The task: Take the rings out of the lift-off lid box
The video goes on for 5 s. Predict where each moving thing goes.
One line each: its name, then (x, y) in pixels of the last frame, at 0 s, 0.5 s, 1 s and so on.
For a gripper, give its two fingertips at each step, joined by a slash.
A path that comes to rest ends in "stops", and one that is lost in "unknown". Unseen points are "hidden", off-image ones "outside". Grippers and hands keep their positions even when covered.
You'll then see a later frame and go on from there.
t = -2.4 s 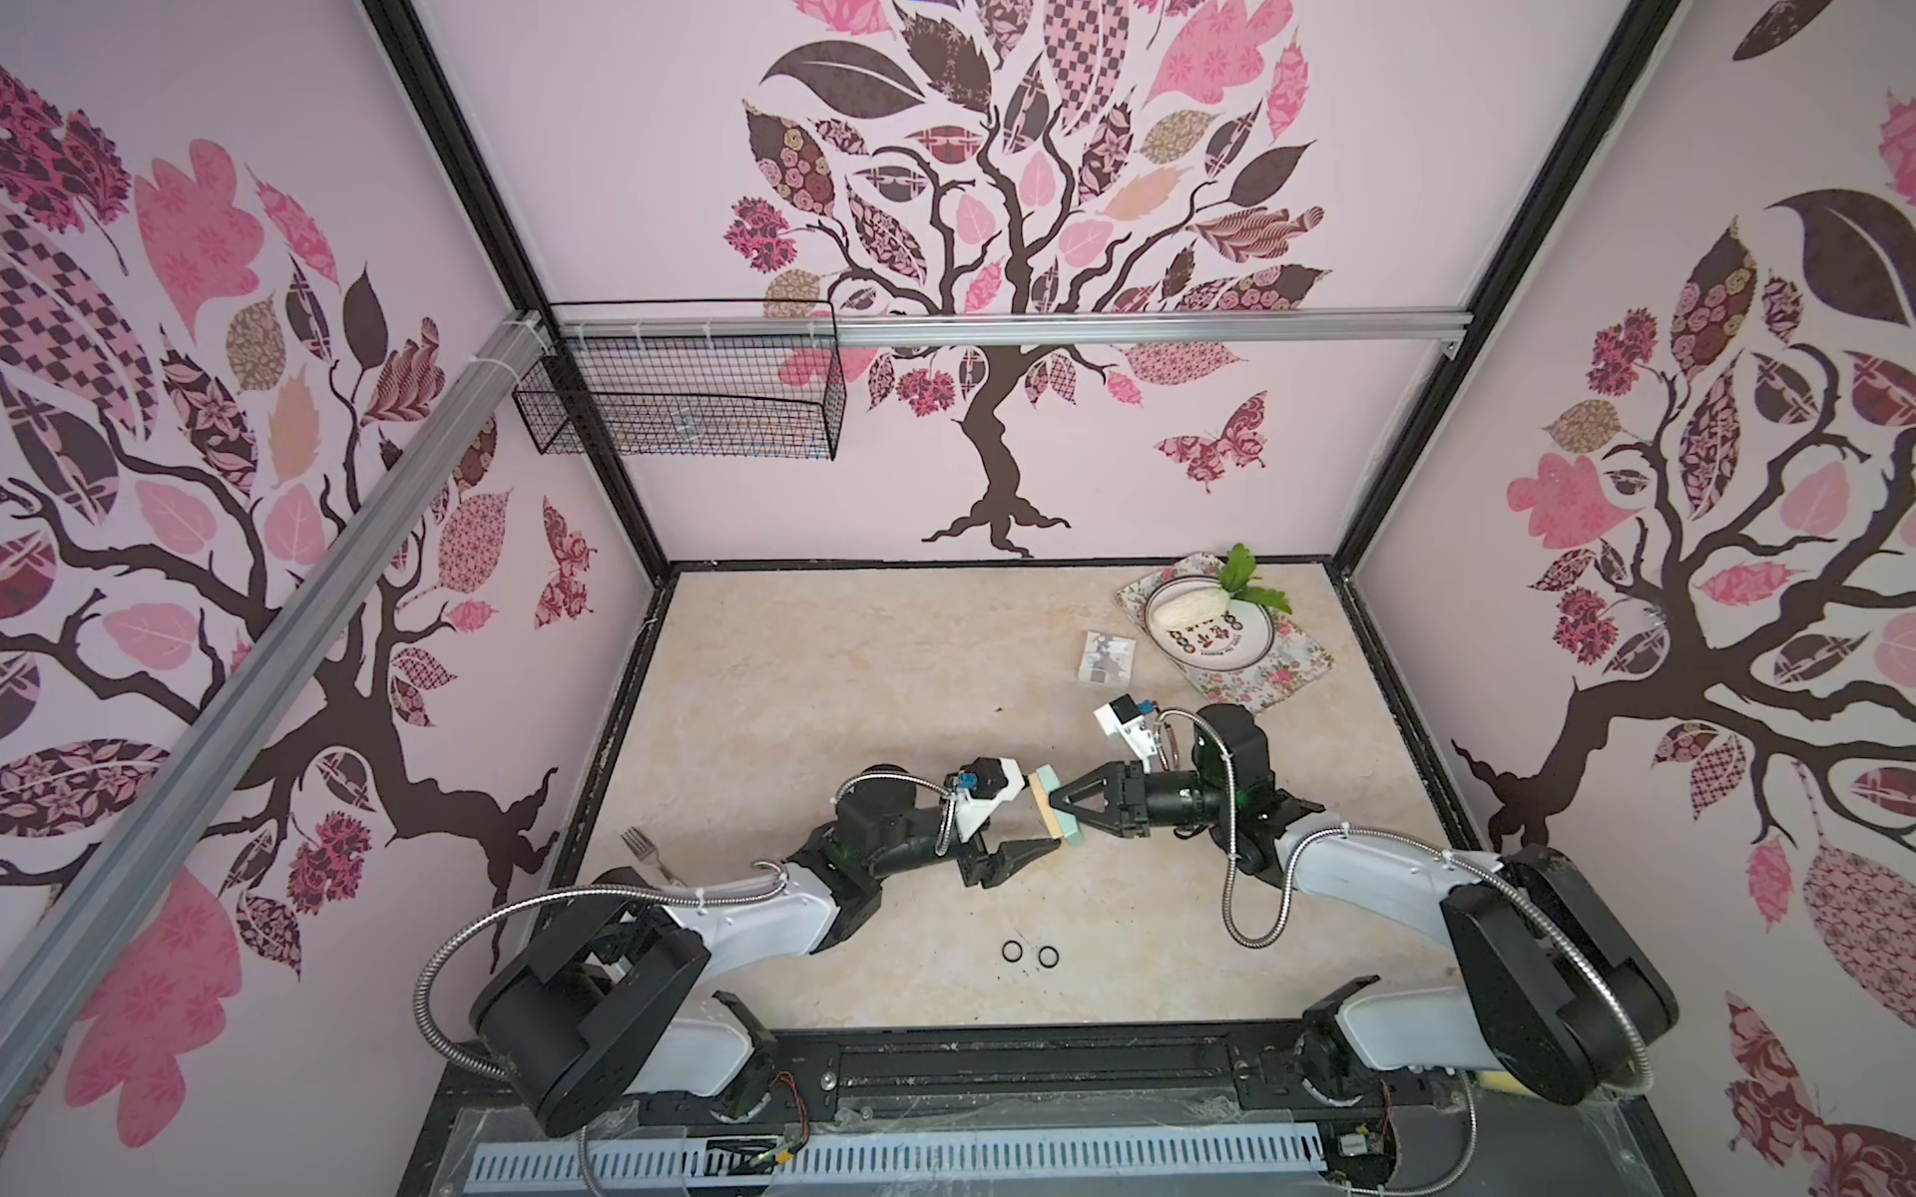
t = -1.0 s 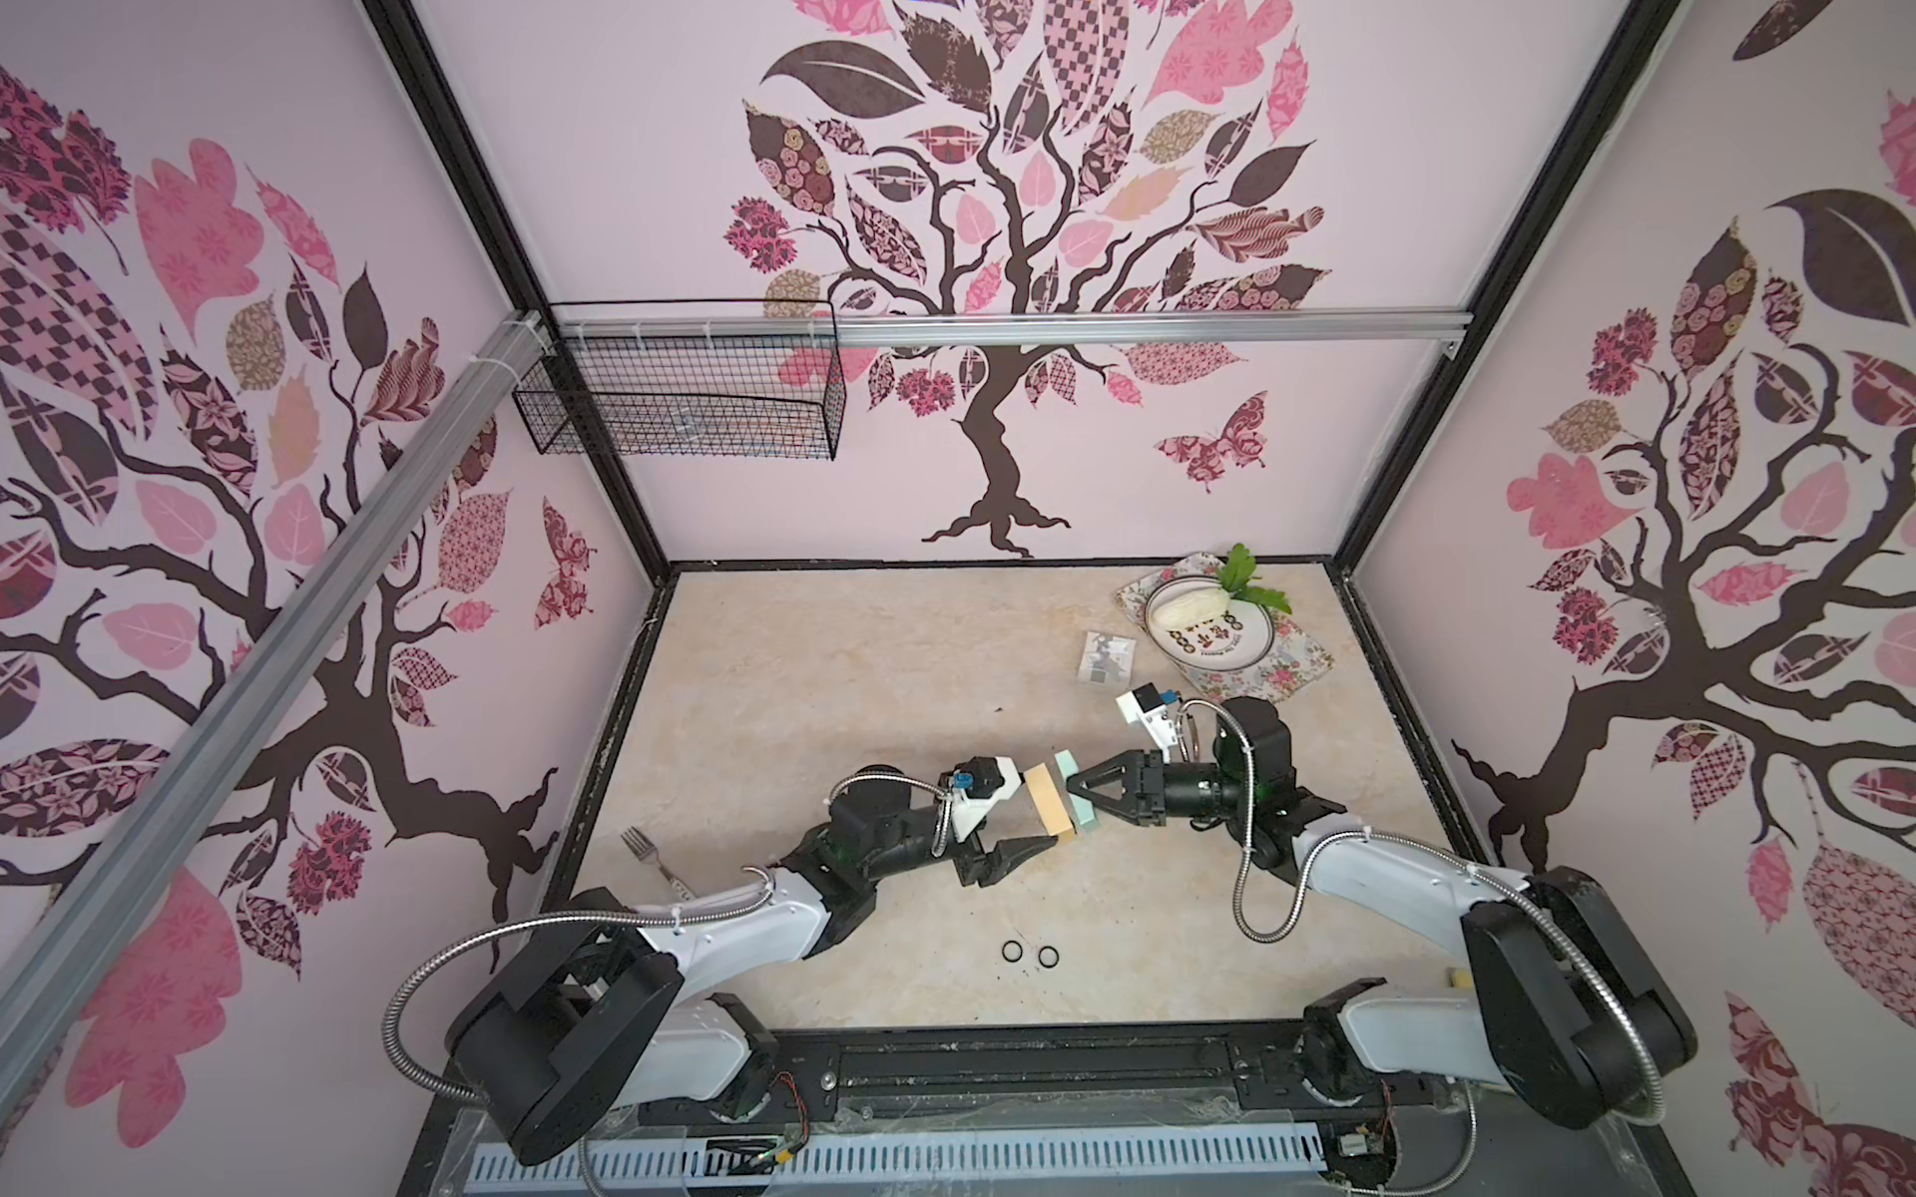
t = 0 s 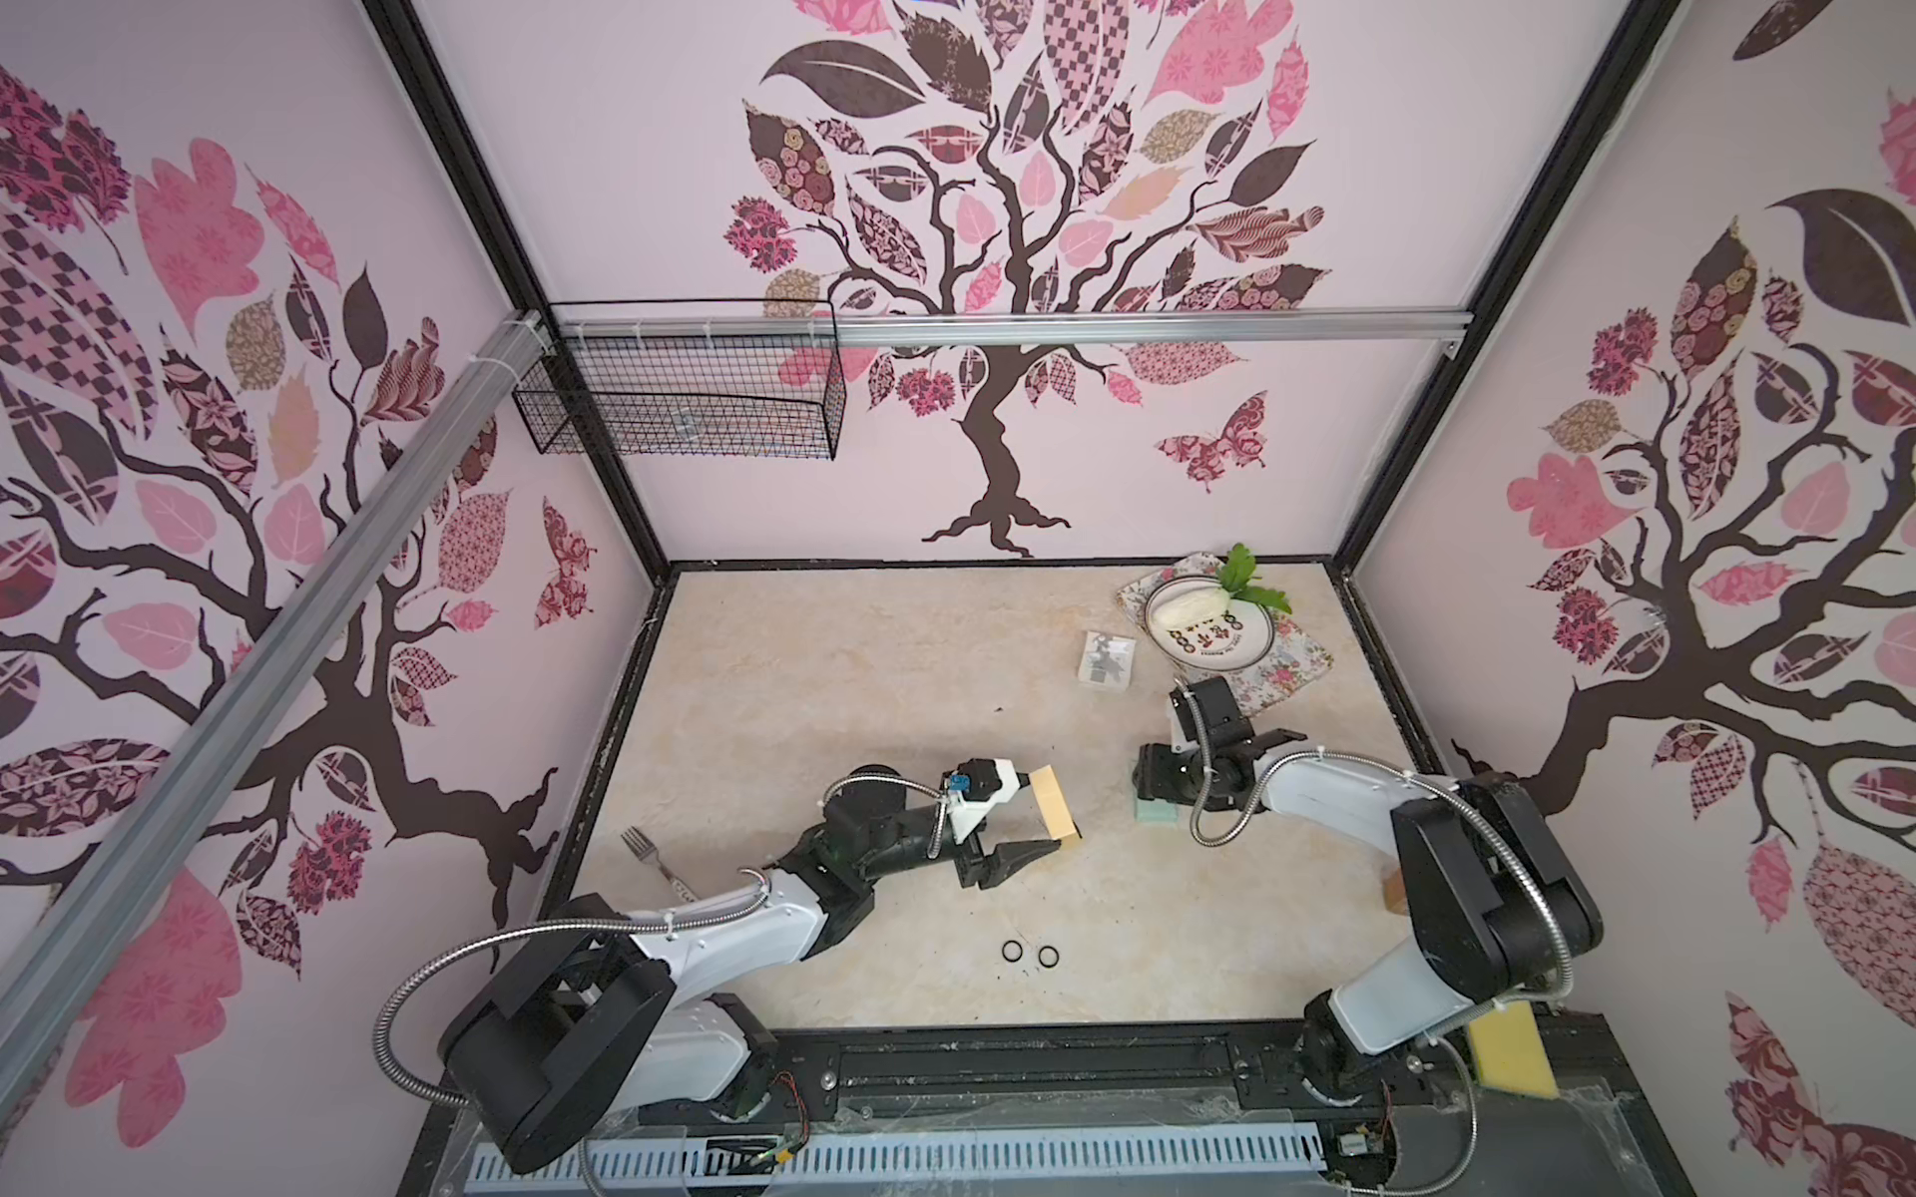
tan box base with black insert: (1054, 802) (1066, 800) (1078, 798) (1090, 796) (1090, 781) (1090, 766) (1060, 808) (1075, 835) stops
left gripper: (1036, 778)/(1063, 841) (1050, 775)/(1073, 840) (1064, 772)/(1083, 839) (1078, 769)/(1093, 838) (1064, 763)/(1084, 842) (1051, 757)/(1075, 847) (940, 760)/(1003, 820) (919, 787)/(985, 835) (916, 787)/(982, 835) (923, 787)/(986, 832) (957, 789)/(1008, 817)
right gripper: (1138, 766)/(1138, 790) (1126, 776)/(1128, 795) (1114, 786)/(1118, 800) (1102, 796)/(1108, 805) (1100, 780)/(1105, 789) (1099, 763)/(1102, 772) (1057, 787)/(1075, 826) (1069, 808)/(1063, 832) (1080, 810)/(1075, 834) stops

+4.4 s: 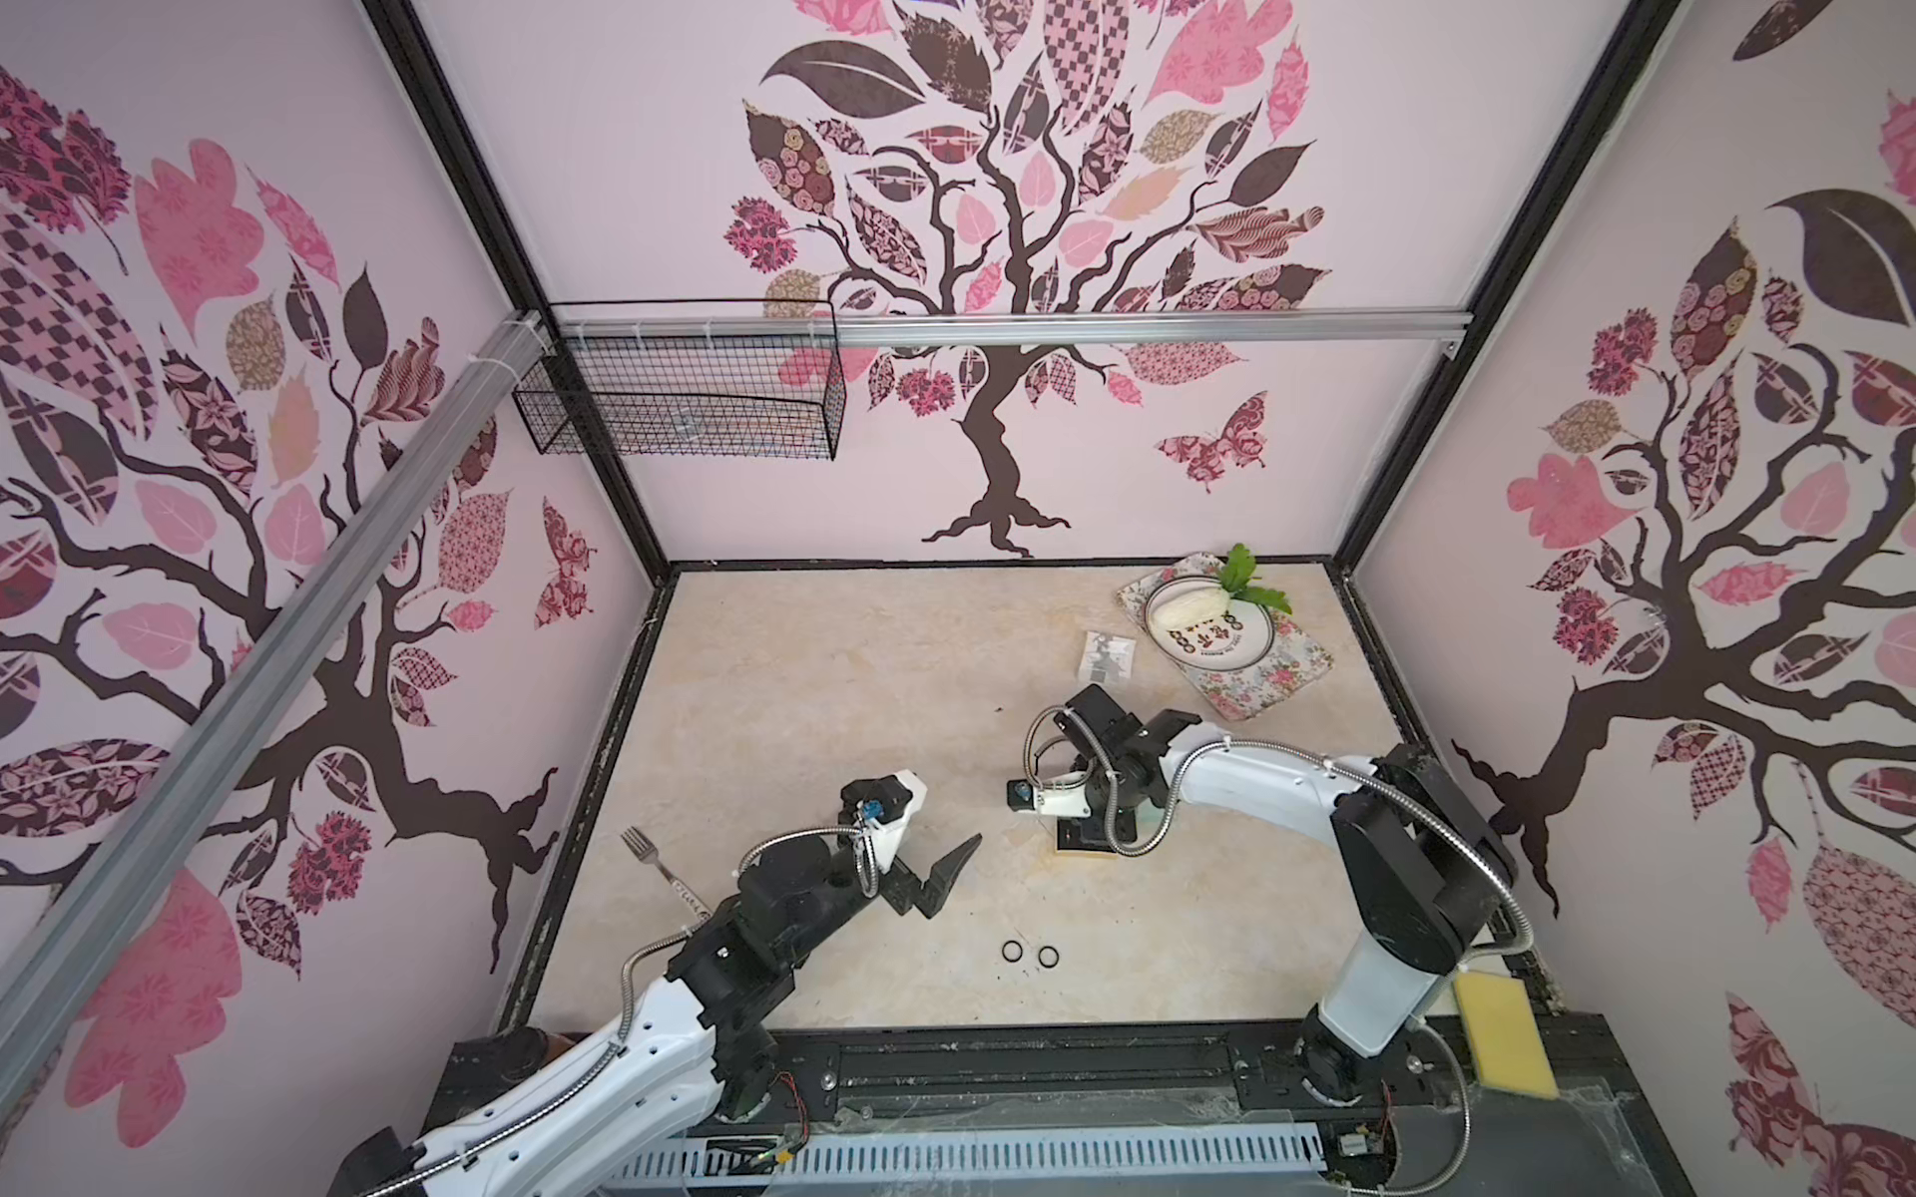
left gripper: (916, 787)/(982, 835) (950, 788)/(1004, 820) (984, 790)/(1026, 805) (1017, 800)/(1050, 807) (1038, 808)/(1067, 810) (1042, 809)/(1069, 809) (1042, 811)/(1069, 812) stops

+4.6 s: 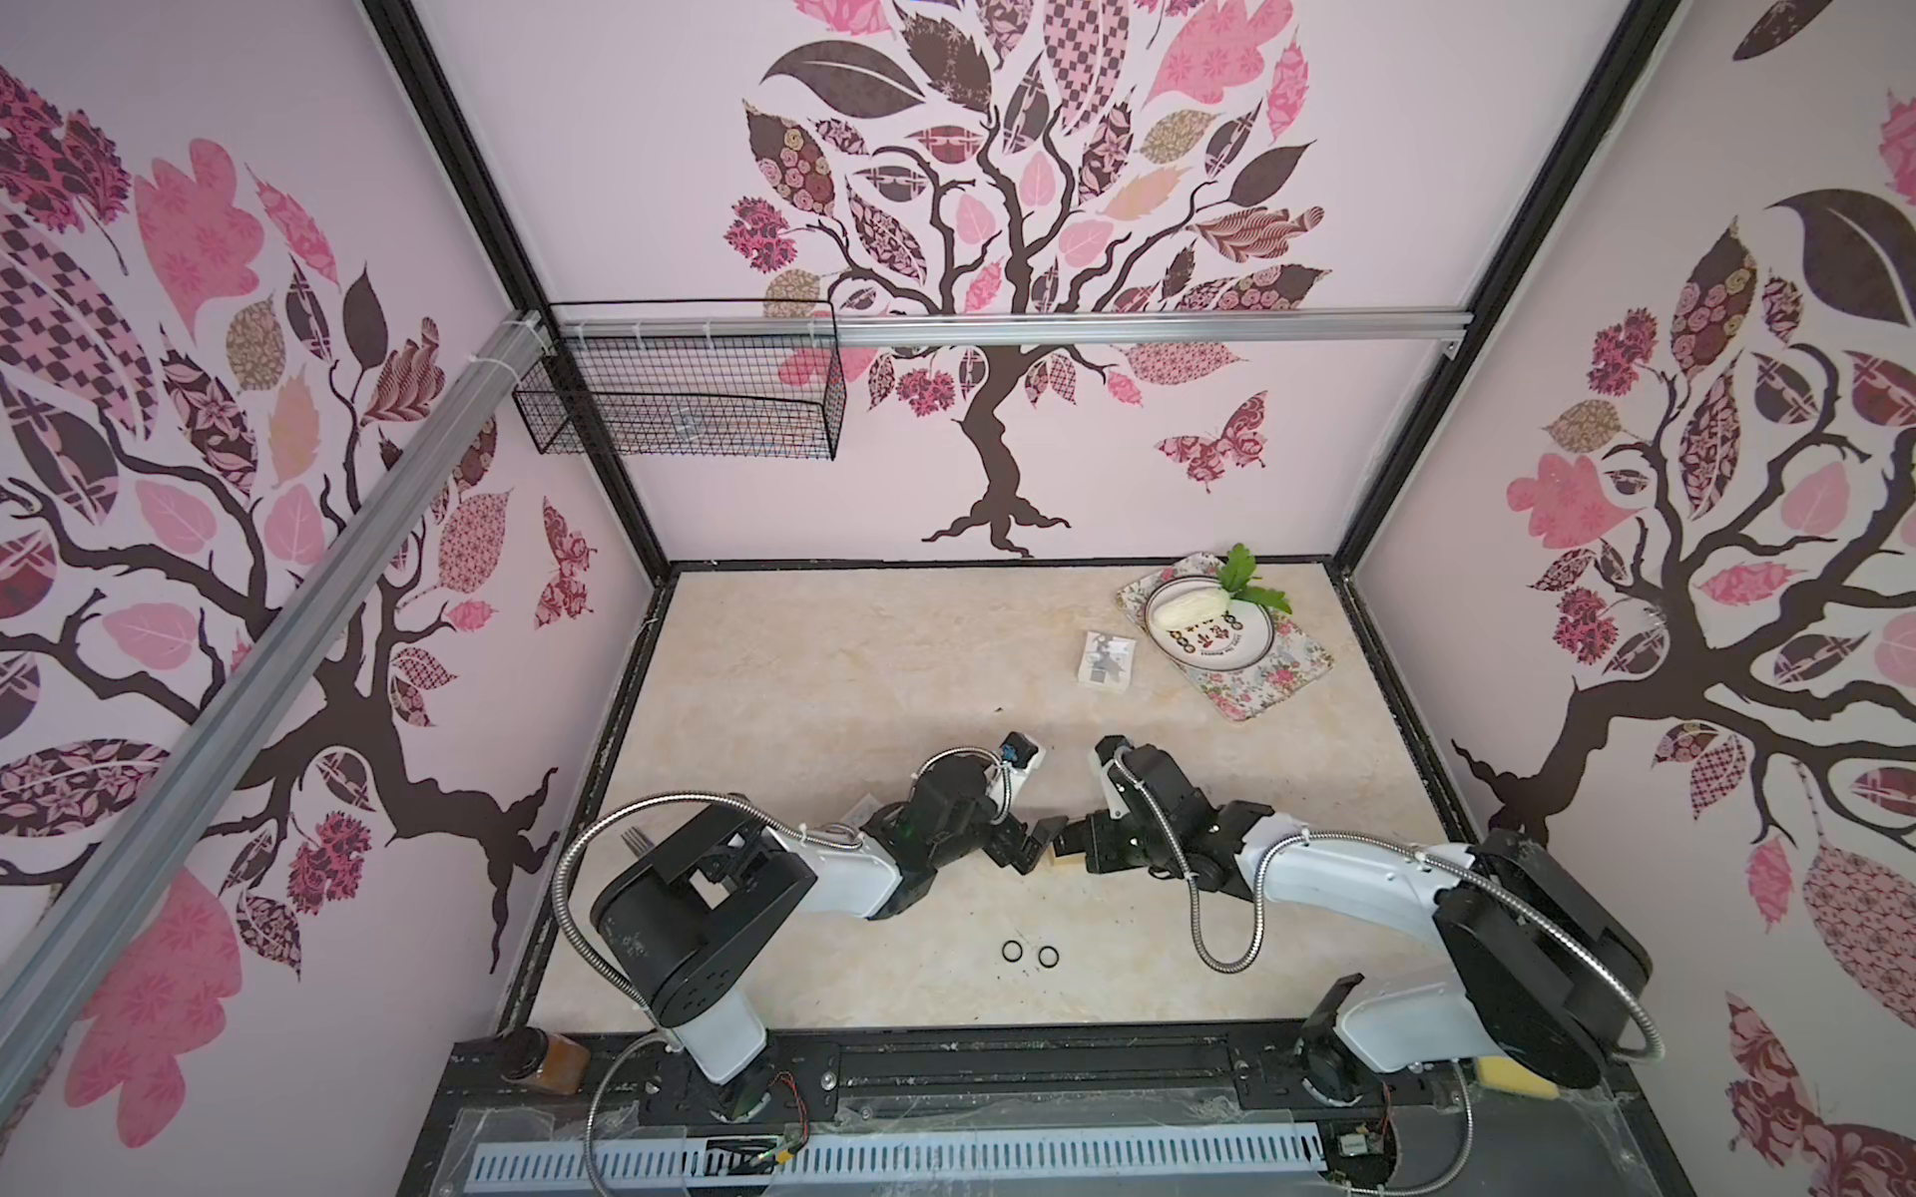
thin silver ring: hidden hidden hidden hidden hidden (1096, 892) (1084, 949) (1072, 955) stops
left gripper: (1042, 820)/(1066, 820) (1045, 826)/(1068, 823) (1049, 831)/(1070, 827) (1051, 831)/(1073, 825) (1052, 818)/(1077, 815) (1054, 805)/(1080, 804) (1015, 793)/(1048, 793) (1009, 802)/(1042, 805) stops
right gripper: (1069, 835)/(1072, 844) (1069, 835)/(1072, 844) (1069, 835)/(1072, 844) (1072, 842)/(1075, 851) (1081, 862)/(1084, 871) (1091, 882)/(1094, 891) (1084, 940)/(1087, 949) (1069, 949)/(1072, 958) (1072, 946)/(1075, 958) (1066, 898)/(1071, 915) (1059, 851)/(1067, 873)

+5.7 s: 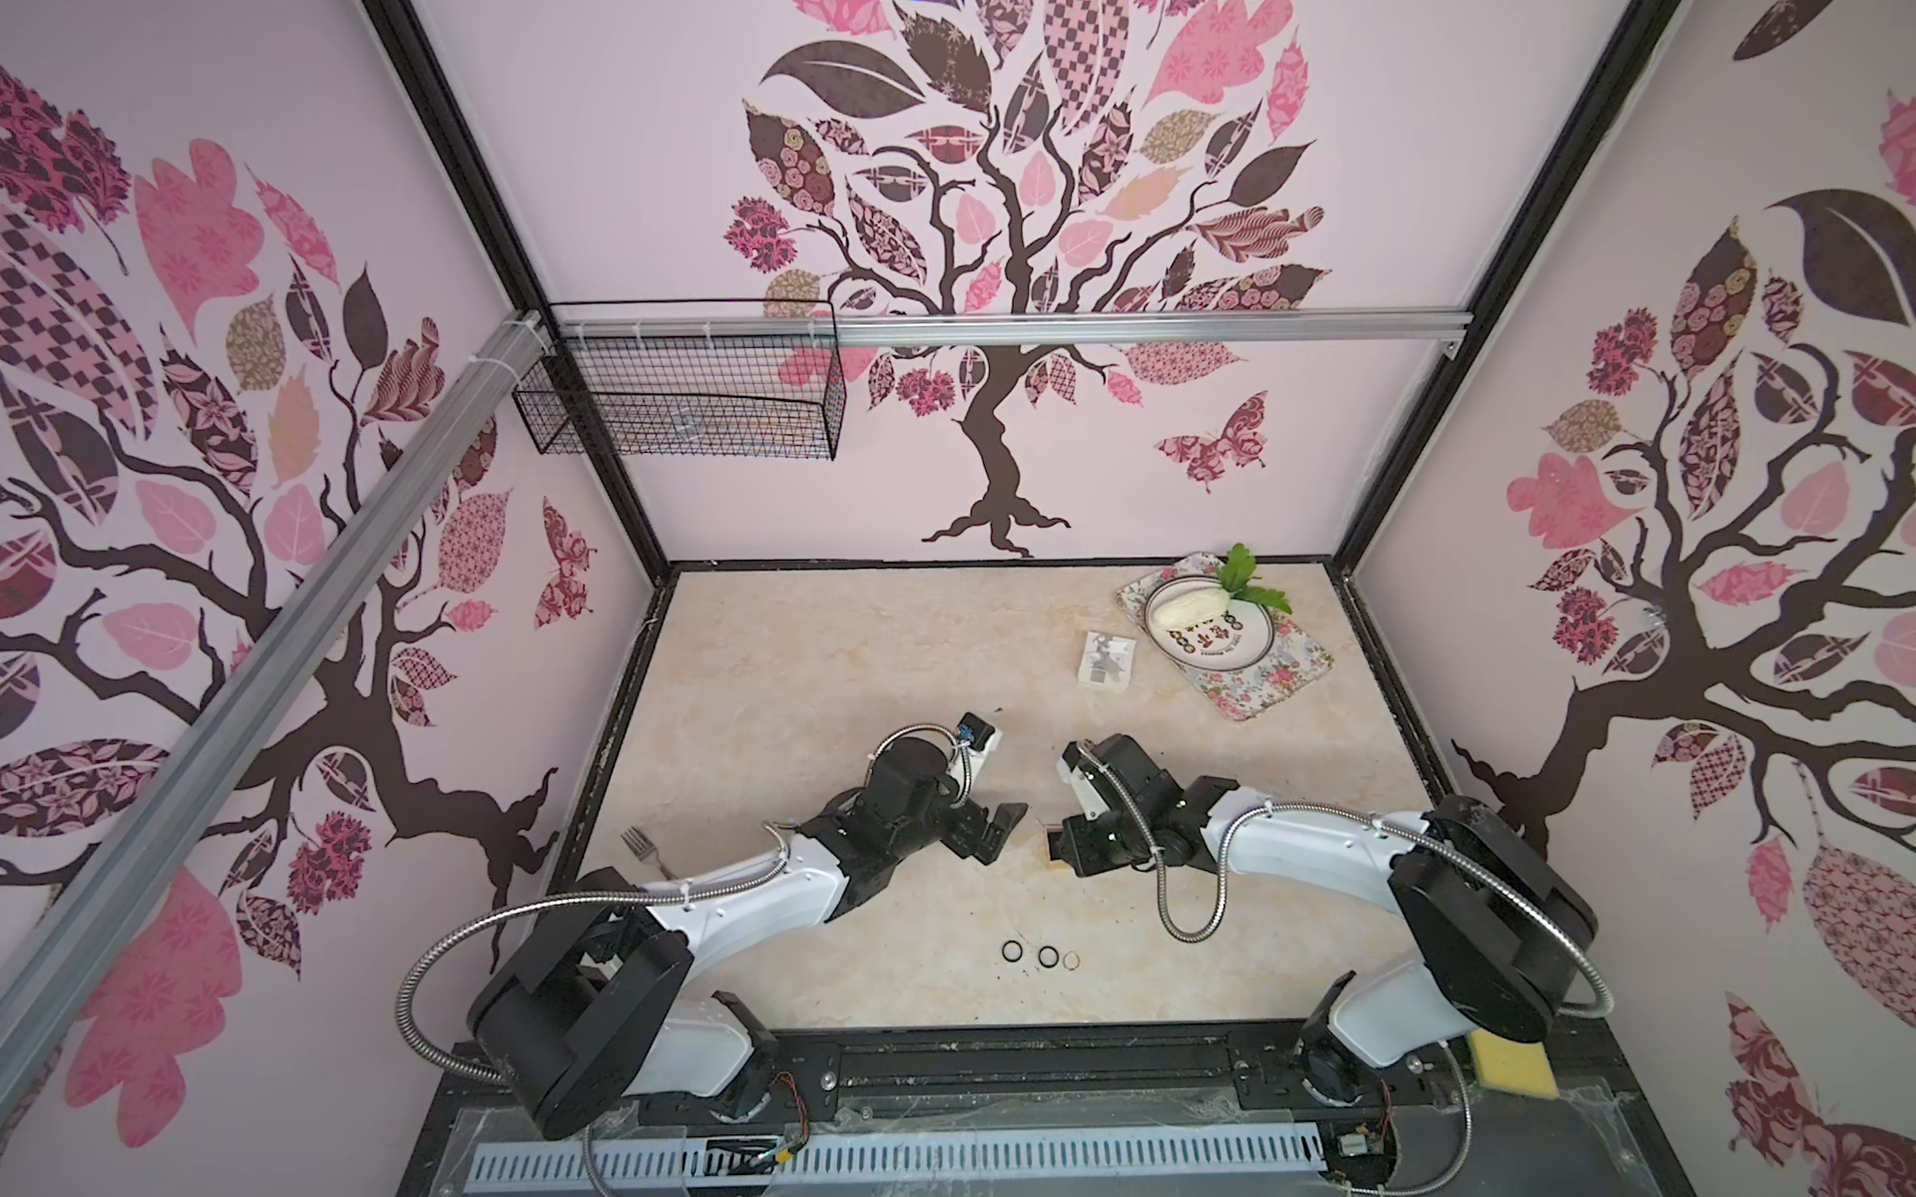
left gripper: (994, 799)/(1027, 805) (995, 799)/(1028, 805) (996, 800)/(1029, 806) (996, 807)/(1028, 813) (1004, 823)/(1034, 829) (1015, 835)/(1041, 839) (1014, 845)/(1038, 848) stops
right gripper: (1057, 832)/(1066, 856) (1053, 829)/(1062, 856) (1049, 829)/(1059, 856) (1045, 834)/(1057, 859) (1048, 853)/(1060, 871) stops

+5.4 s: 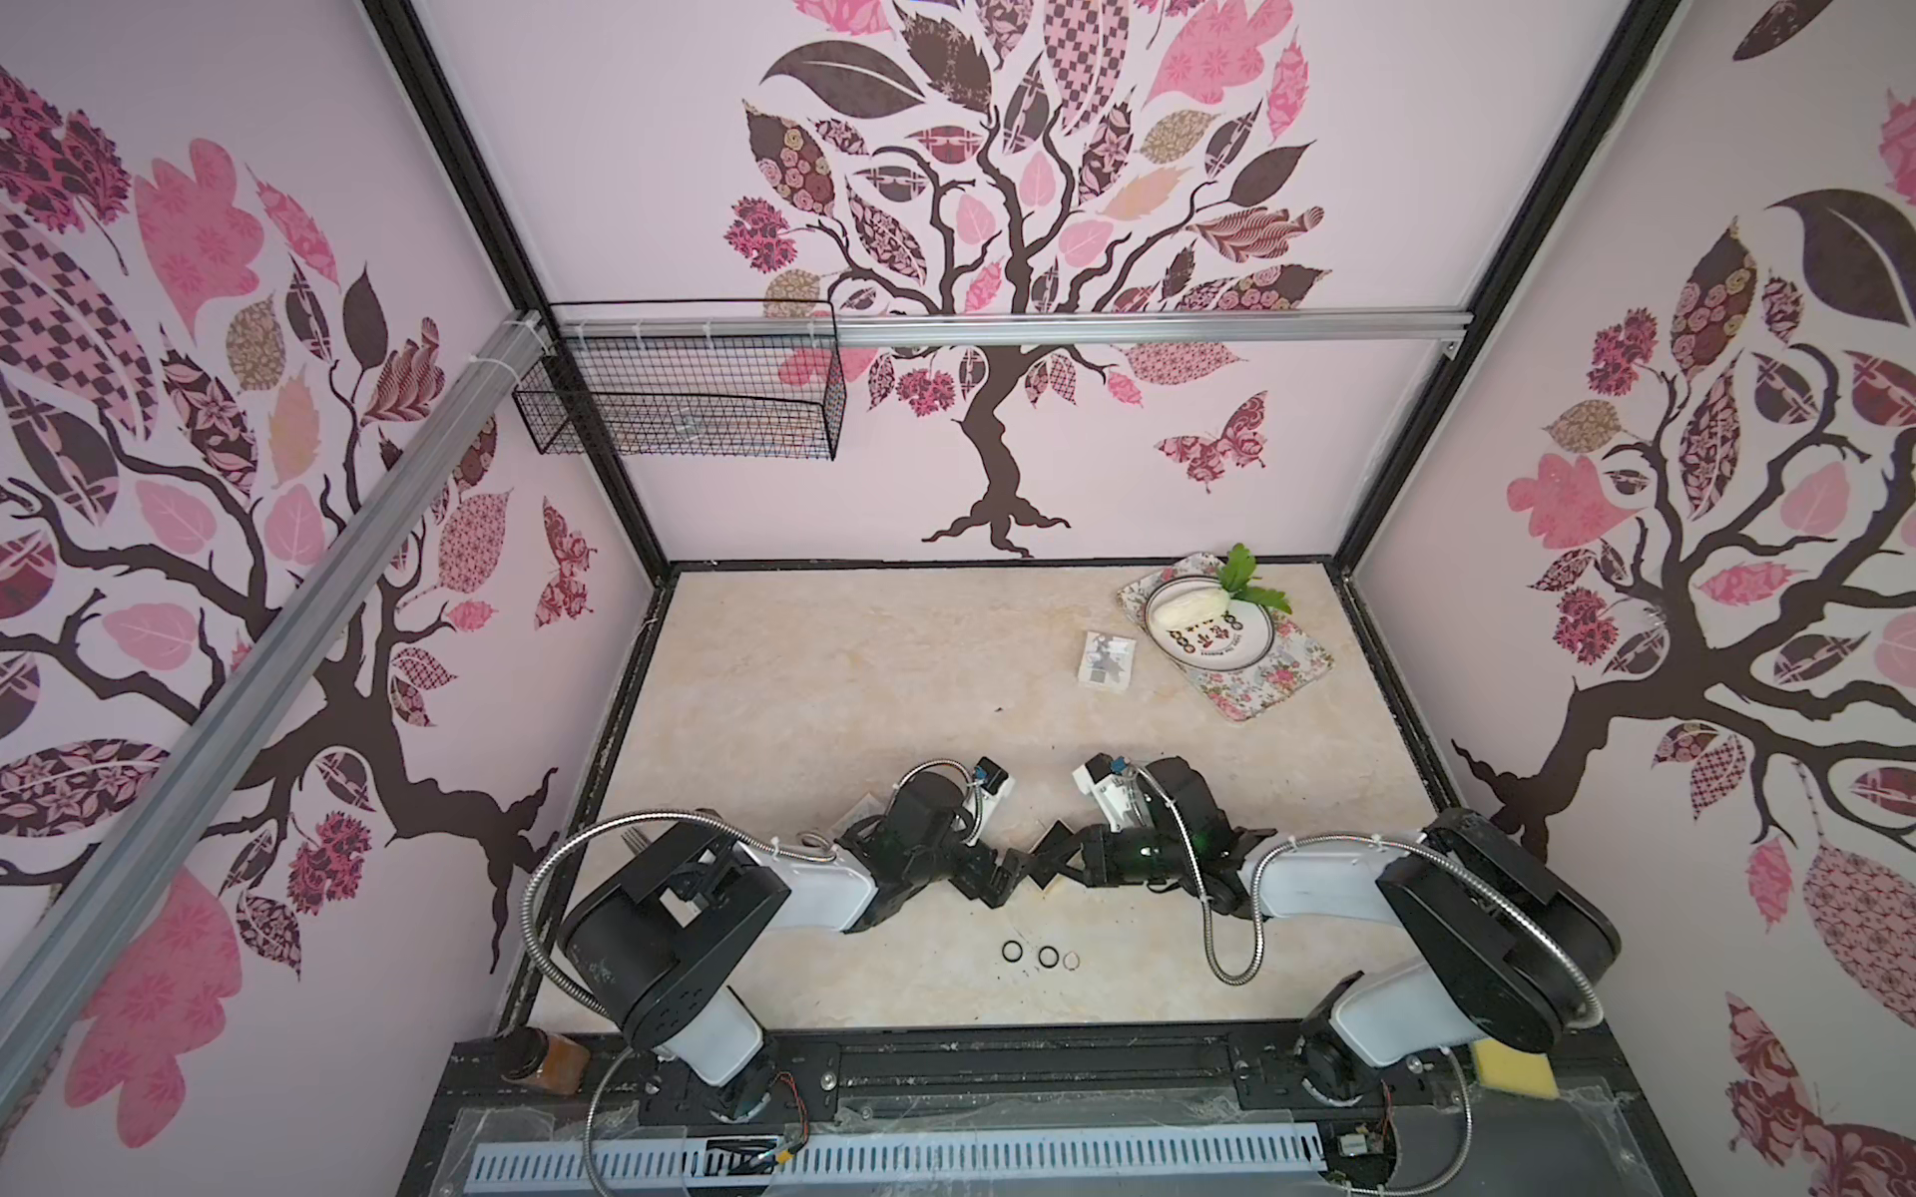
thin gold ring: hidden hidden hidden (1082, 893) (1104, 955) stops
right gripper: (1048, 856)/(1051, 865) (1041, 857)/(1044, 866) (1042, 858)/(1045, 867) (1082, 887)/(1085, 896) (1105, 949)/(1108, 958) (1092, 940)/(1103, 954) (1077, 892)/(1107, 920) (1063, 826)/(1081, 856) (1057, 836)/(1075, 872) (1056, 837)/(1074, 877) (1065, 820)/(1081, 862)

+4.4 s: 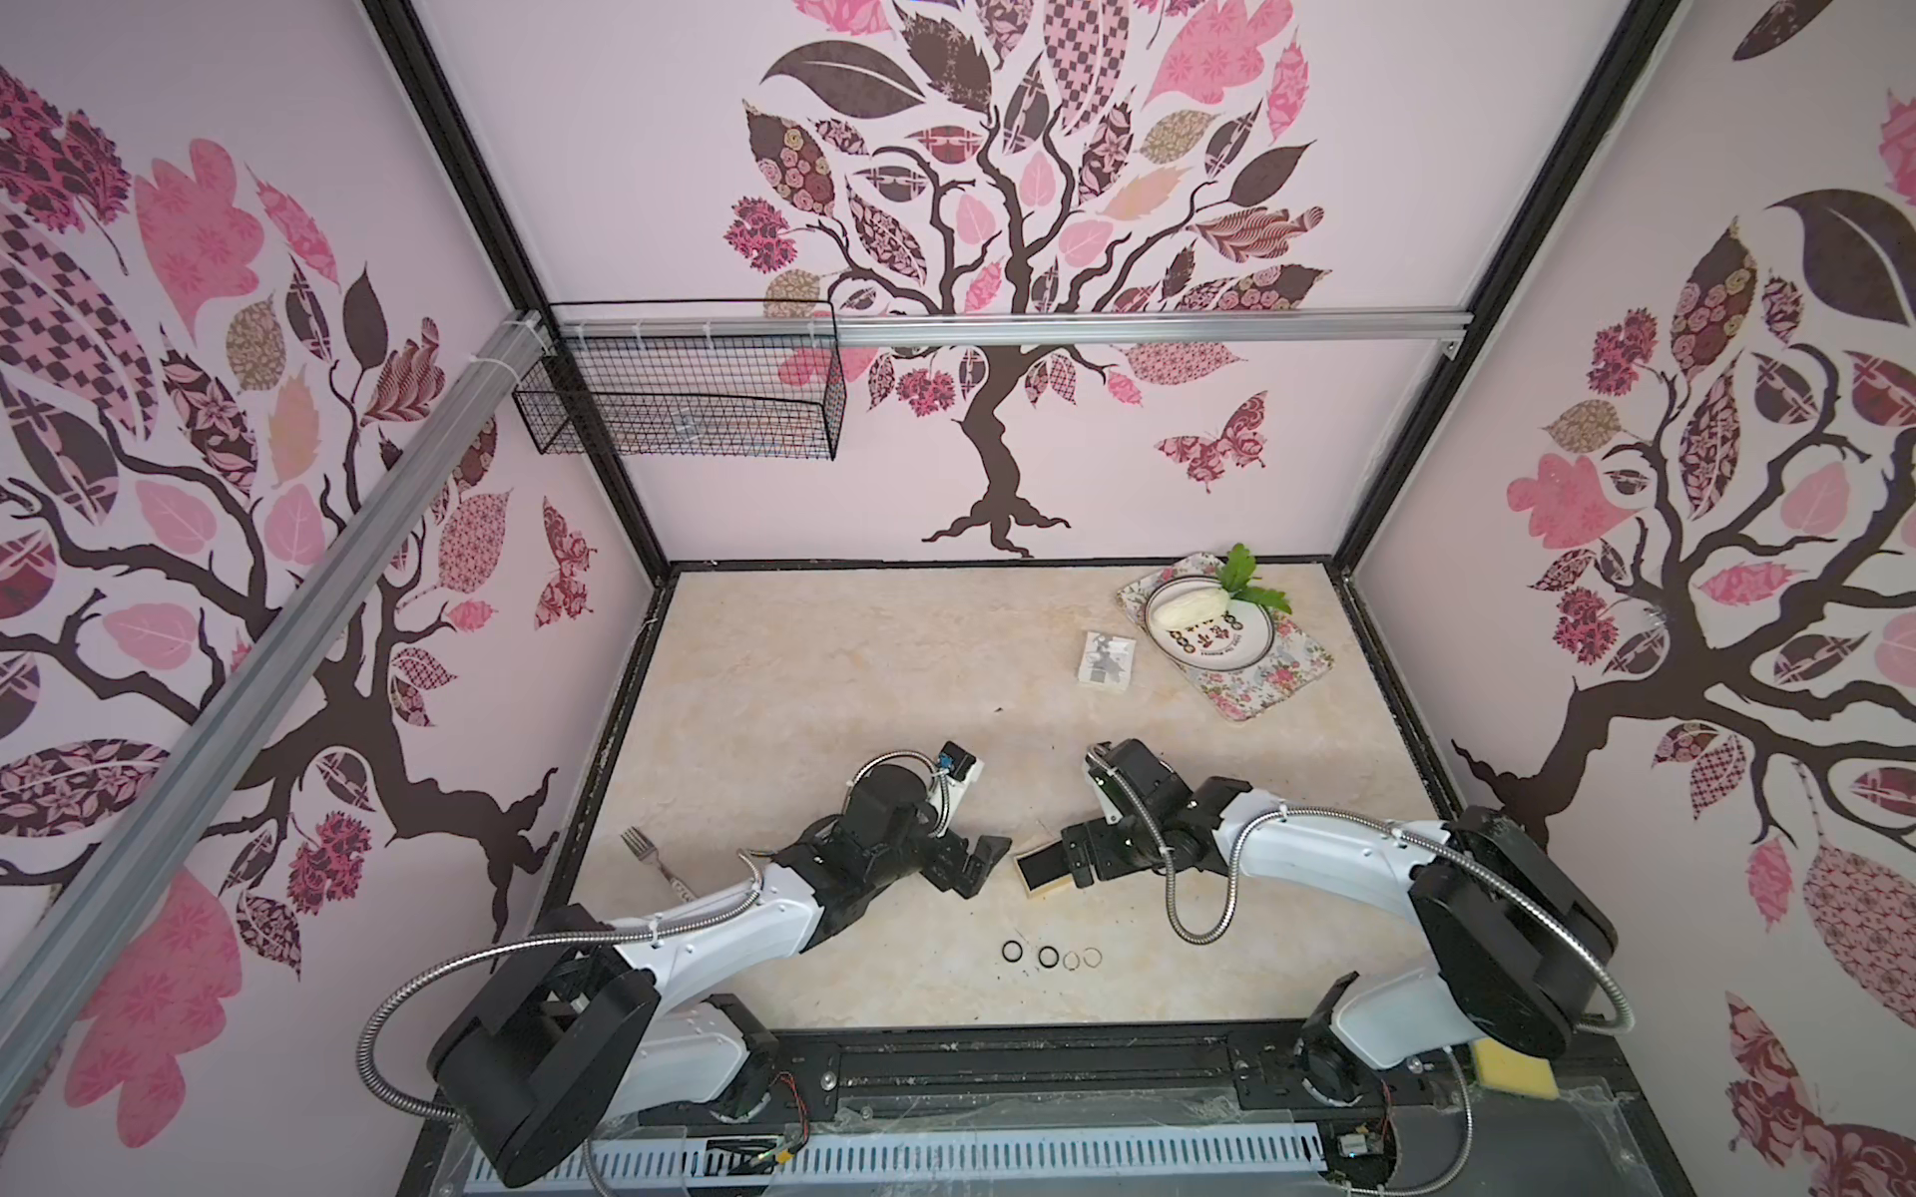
tan box base with black insert: (1051, 868) (1048, 868) (1048, 865) (1049, 865) (1051, 865) (1054, 847) (1057, 829) stops
mint green box lid: hidden hidden (1153, 790) (1153, 790) (1153, 790) (1153, 790) (1153, 790) hidden hidden hidden (1069, 823)
left gripper: (979, 835)/(1009, 838) (979, 835)/(1009, 838) (986, 857)/(1016, 863) (1007, 877)/(1032, 883) (1027, 898)/(1048, 904) (1024, 860)/(1043, 863) (1021, 823)/(1039, 823) (1015, 808)/(1039, 805) (970, 823)/(1003, 823) (972, 833)/(1005, 833) (974, 841)/(1006, 841)
right gripper: (1057, 838)/(1075, 877) (1054, 835)/(1072, 877) (1105, 766)/(1114, 808) (1111, 766)/(1118, 808) (1117, 766)/(1123, 808) (1118, 769)/(1124, 811) (1120, 772)/(1126, 814) (1129, 778)/(1135, 820) (1138, 778)/(1144, 823) (1093, 795)/(1102, 843) (1055, 809)/(1066, 859)

